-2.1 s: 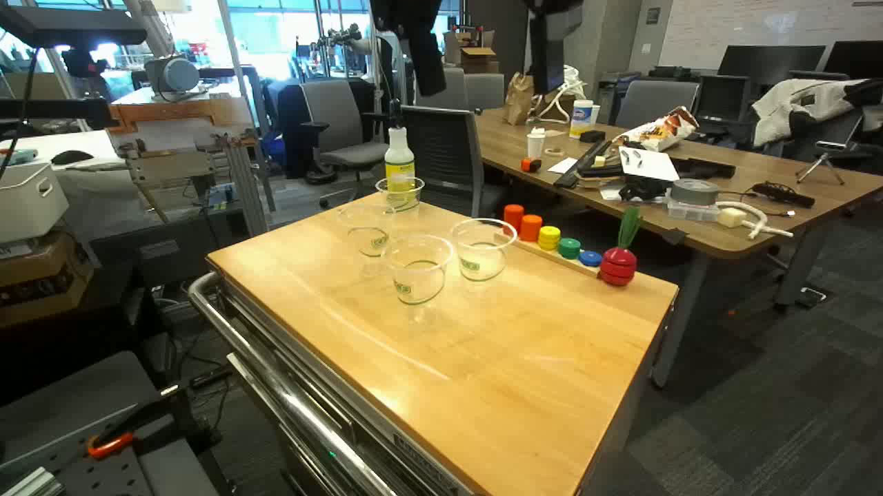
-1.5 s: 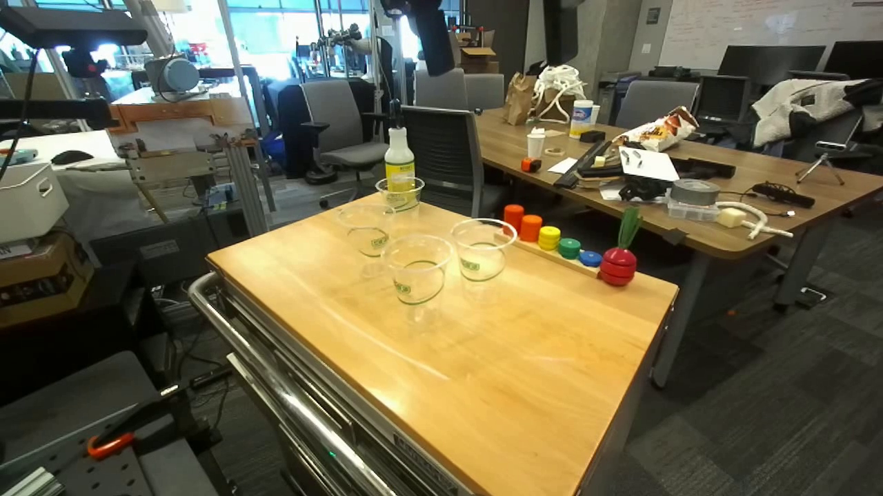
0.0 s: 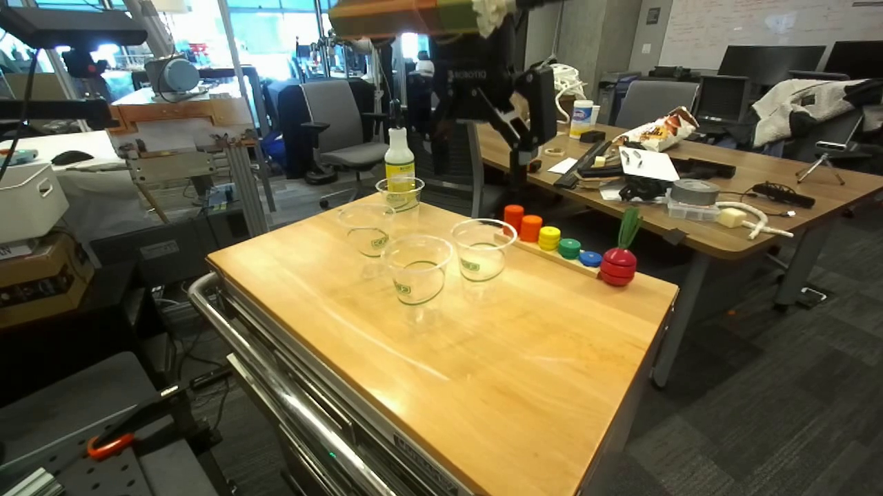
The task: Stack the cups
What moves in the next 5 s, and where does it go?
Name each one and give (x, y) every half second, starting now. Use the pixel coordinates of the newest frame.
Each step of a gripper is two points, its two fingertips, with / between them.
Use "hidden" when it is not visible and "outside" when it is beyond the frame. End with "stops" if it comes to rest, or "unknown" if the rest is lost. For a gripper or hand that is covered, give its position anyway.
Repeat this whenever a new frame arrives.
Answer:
clear plastic cup: (481, 256) (481, 256) (481, 256) (481, 257) (480, 258) (496, 246) (475, 225) (445, 200) (415, 176) (395, 199) (396, 226)
gripper: (518, 188)/(447, 178) (545, 222)/(484, 211) (557, 247)/(500, 233) (539, 269)/(501, 257) (510, 261)/(503, 259) (513, 246)/(510, 244) (545, 155)/(542, 153) (500, 125)/(497, 122) (437, 175)/(435, 172) (415, 201)/(413, 197) (416, 226)/(414, 222)

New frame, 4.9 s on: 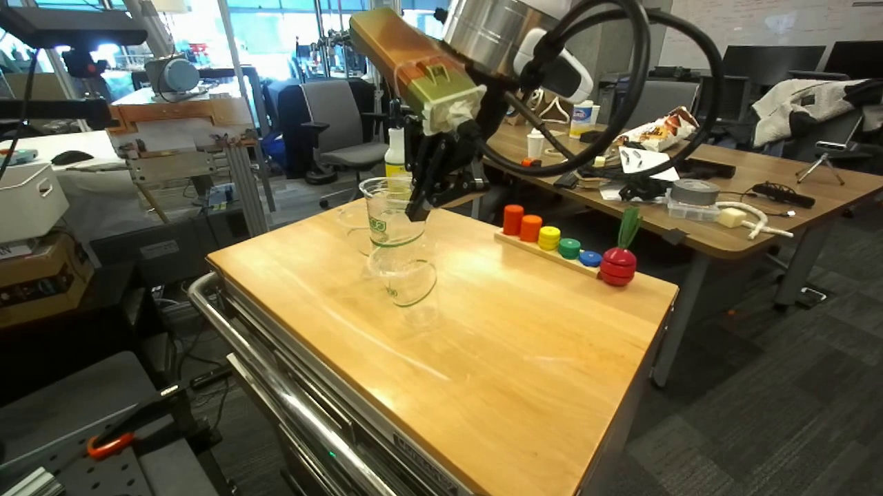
clear plastic cup: (396, 225) (397, 239) (410, 257) (423, 276) (424, 277) (424, 277) (430, 279) (441, 283) (448, 284) (469, 204) (413, 115)
clear plastic cup: (408, 281) (406, 285) (414, 283) (423, 281) (424, 281) (424, 281) (430, 283) (441, 287) (448, 288) (469, 208) (413, 120)
gripper: (416, 223)/(414, 220) (418, 236)/(415, 233) (449, 239)/(427, 217) (480, 252)/(432, 213) (487, 277)/(437, 247) (477, 281)/(430, 252) (468, 303)/(437, 278) (470, 284)/(464, 279) (471, 283)/(468, 280) (504, 207)/(500, 204) (440, 85)/(436, 83)

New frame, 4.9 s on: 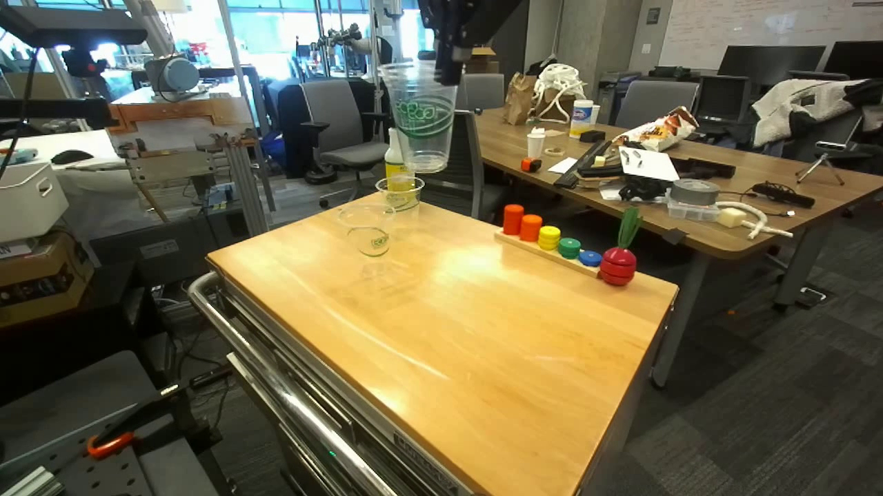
clear plastic cup: (422, 113) (360, 129) (342, 145) (354, 161) (361, 176) (366, 194) (374, 217) (375, 234) stops
clear plastic cup: (422, 118) (360, 133) (342, 149) (354, 165) (361, 180) (366, 198) (374, 220) (375, 237) stops
gripper: (451, 87)/(447, 85) (388, 106)/(384, 104) (370, 124)/(366, 122) (379, 142)/(376, 140) (386, 158)/(382, 156) (392, 181)/(389, 179) (399, 189)/(395, 187) (421, 182)/(391, 170) (467, 191)/(413, 186) (455, 197)/(402, 191) (435, 193)/(382, 186)

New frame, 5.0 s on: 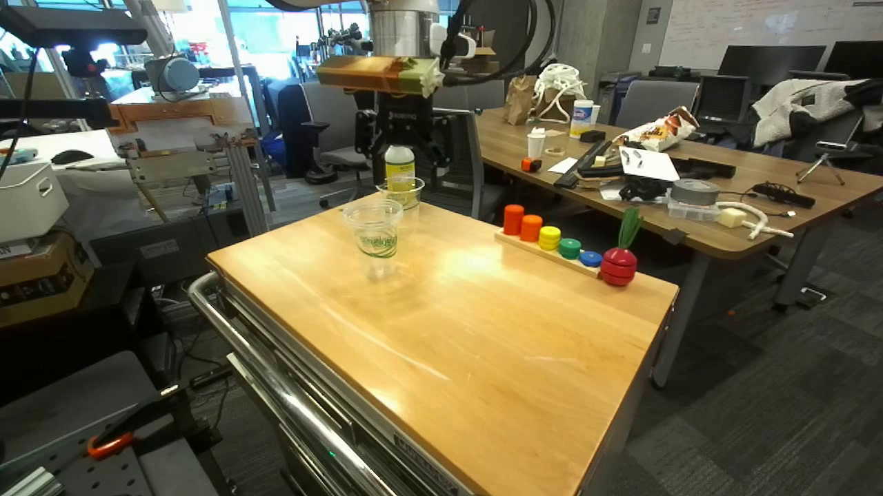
clear plastic cup: (375, 234) (375, 234) (375, 234) (375, 234) (374, 225) (371, 201) (368, 177) (365, 133) (375, 131) (395, 133) (399, 146)
clear plastic cup: (375, 237) (375, 237) (375, 237) (375, 237) (374, 227) (371, 204) (368, 180) (365, 138) (375, 135) (395, 137) (399, 149)
clear plastic cup: (375, 240) (375, 240) (375, 240) (375, 240) (374, 230) (372, 207) (369, 184) (366, 142) (377, 139) (396, 140) (400, 152)
gripper: (435, 193)/(382, 186) (402, 214)/(351, 207) (405, 209)/(358, 203) (411, 224)/(370, 217) (396, 223)/(383, 220) (392, 221)/(388, 219) (395, 176)/(390, 174) (386, 114)/(382, 113) (396, 117)/(392, 116) (416, 118)/(412, 117) (421, 131)/(418, 130)

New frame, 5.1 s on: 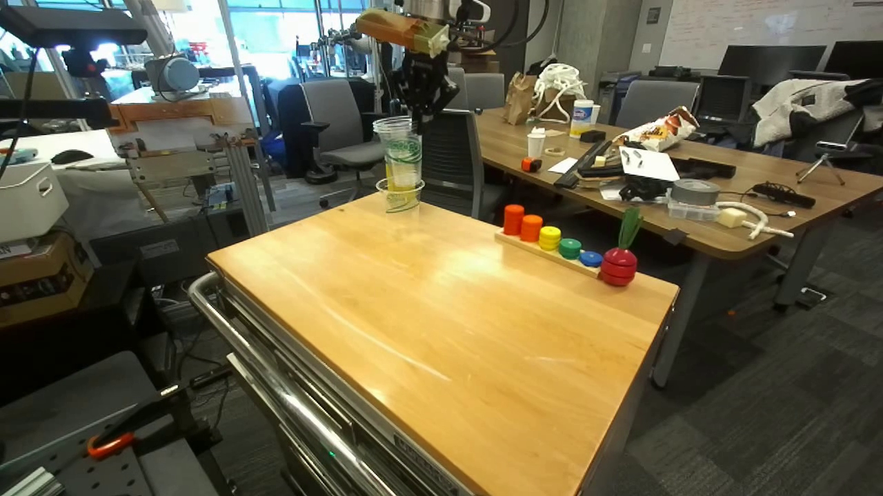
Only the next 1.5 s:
clear plastic cup: (400, 149) (401, 157) (405, 174) (409, 193)
clear plastic cup: (400, 152) (401, 160) (405, 177) (409, 196)
clear plastic cup: (402, 156) (403, 164) (405, 180) (409, 199)
gripper: (421, 136)/(418, 134) (421, 144)/(418, 143) (432, 149)/(410, 141) (448, 139)/(407, 129)

